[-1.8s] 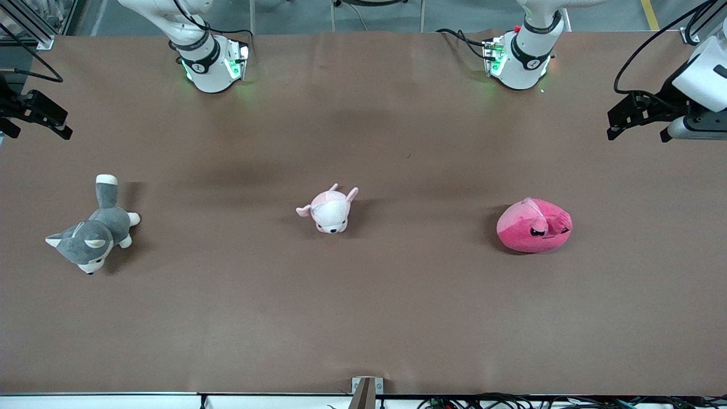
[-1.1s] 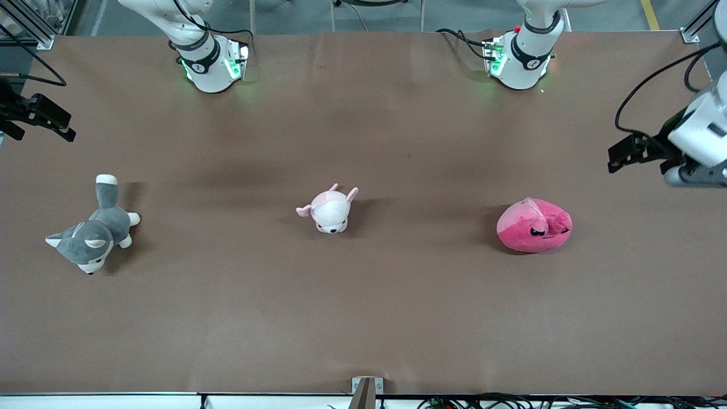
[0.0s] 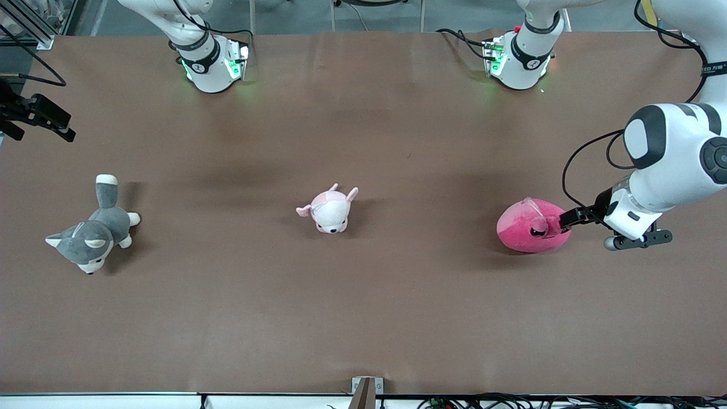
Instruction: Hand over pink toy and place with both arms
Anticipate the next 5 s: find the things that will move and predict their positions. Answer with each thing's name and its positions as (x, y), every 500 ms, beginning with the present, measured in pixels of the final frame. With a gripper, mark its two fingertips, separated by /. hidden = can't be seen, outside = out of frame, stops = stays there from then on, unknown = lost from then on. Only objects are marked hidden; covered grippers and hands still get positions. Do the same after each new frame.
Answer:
round bright pink plush toy: (534, 225) (534, 225) (535, 225) (529, 226) (490, 216) (424, 192) (348, 172) (290, 175) (275, 179) stops
robot's left gripper: (563, 225)/(595, 221) (561, 228)/(588, 222) (559, 227)/(577, 222) (554, 225)/(557, 224) (516, 203)/(519, 202) (445, 176)/(448, 175) (356, 158)/(359, 157) (294, 159)/(297, 158) (271, 162)/(274, 161) stops
robot's right gripper: (25, 137)/(72, 138) (25, 137)/(73, 139) (28, 138)/(75, 139) (66, 148)/(108, 146) (106, 162)/(141, 156) (154, 166)/(181, 156) (187, 175)/(199, 173) (205, 175)/(213, 180) (221, 171)/(239, 172) (221, 168)/(243, 168) (221, 168)/(243, 167)

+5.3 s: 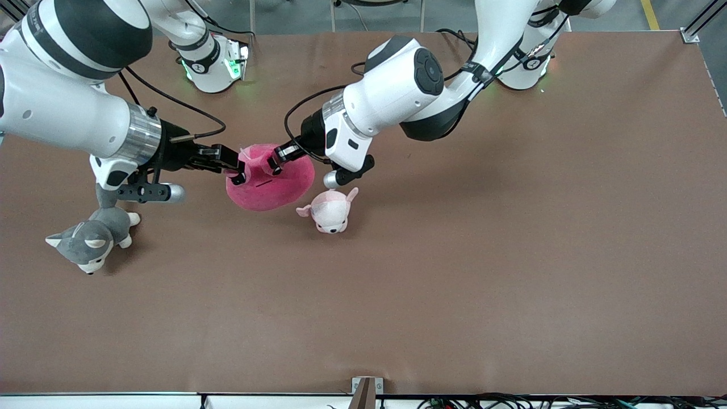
round bright pink plush toy: (269, 177) (270, 177) (269, 177) (269, 177) (269, 178) (266, 182) (247, 187) (231, 191) (210, 202) (193, 215) (200, 223)
robot's left gripper: (269, 164)/(272, 163) (269, 165)/(272, 163) (269, 164)/(272, 163) (269, 164)/(272, 163) (269, 164)/(272, 163) (268, 164)/(272, 162) (263, 167)/(279, 160) (273, 177)/(303, 165) (347, 205)/(383, 193) (422, 222)/(461, 211) (500, 226)/(544, 215)
robot's right gripper: (221, 168)/(243, 168) (227, 170)/(240, 170) (234, 170)/(236, 169) (233, 170)/(236, 170) (232, 169)/(235, 169) (229, 170)/(231, 170) (223, 170)/(225, 170) (217, 172)/(220, 172) (178, 185)/(181, 185) (159, 208)/(161, 208) (171, 218)/(173, 218)

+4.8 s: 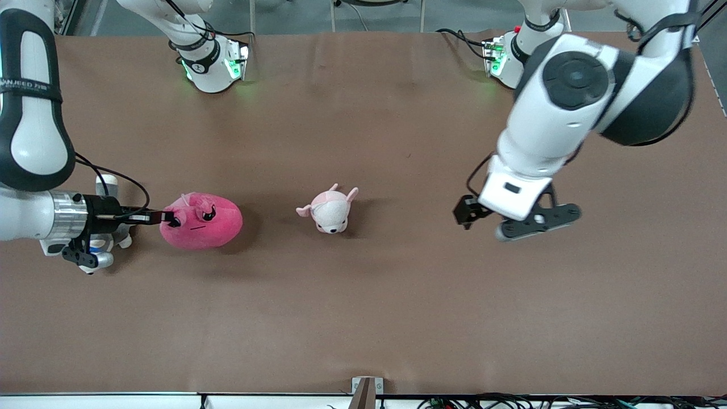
robot's left gripper: (469, 226)/(511, 215) (554, 215)/(597, 203) (618, 191)/(665, 181) (624, 153)/(670, 147) (600, 129)/(646, 127) (600, 126)/(647, 124) (601, 125)/(649, 123) (601, 126)/(648, 124) (600, 126)/(647, 124) (602, 127)/(649, 125) (610, 133)/(660, 130)
robot's right gripper: (170, 216)/(172, 216) (176, 220)/(177, 220) (181, 222)/(182, 223) (182, 224)/(183, 225) (163, 226)/(177, 231) (99, 218)/(127, 222) (26, 194)/(69, 198) (3, 185)/(50, 189) outside/(46, 173) (13, 153)/(60, 156) (20, 149)/(66, 152)

